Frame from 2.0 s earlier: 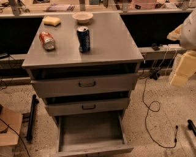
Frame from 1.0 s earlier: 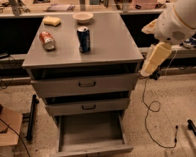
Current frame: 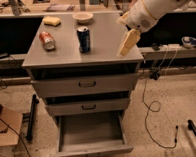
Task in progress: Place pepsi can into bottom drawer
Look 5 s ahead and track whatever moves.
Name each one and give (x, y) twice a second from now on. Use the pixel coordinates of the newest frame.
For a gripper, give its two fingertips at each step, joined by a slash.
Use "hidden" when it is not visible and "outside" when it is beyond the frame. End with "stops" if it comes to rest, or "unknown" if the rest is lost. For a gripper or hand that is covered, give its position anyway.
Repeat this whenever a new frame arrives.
blue pepsi can: (84, 39) (84, 39) (84, 39) (84, 39) (84, 39) (82, 40) (81, 41) (82, 45) (86, 55) (90, 65) (92, 83)
robot gripper: (119, 56)/(117, 21) (112, 57)/(112, 24) (104, 56)/(105, 27) (96, 54)/(99, 27) (87, 52)/(88, 27) (81, 50)/(84, 29) (76, 48)/(79, 31) (77, 53)/(80, 36) (82, 64)/(83, 47) (86, 75)/(85, 59) (90, 92)/(87, 76)

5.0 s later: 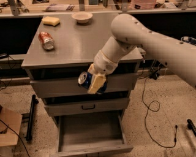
blue pepsi can: (92, 83) (95, 98) (96, 101) (99, 112) (100, 117) (100, 120) (100, 125) (99, 128) (99, 131) (99, 134) (100, 137)
robot gripper: (90, 92)/(87, 76) (92, 107)/(90, 92) (92, 109)/(90, 95) (94, 119)/(93, 106) (95, 124)/(94, 111) (95, 127)/(94, 115) (95, 132)/(94, 121) (94, 134)/(94, 124) (94, 136)/(94, 126) (95, 139)/(94, 129) (95, 141)/(95, 132)

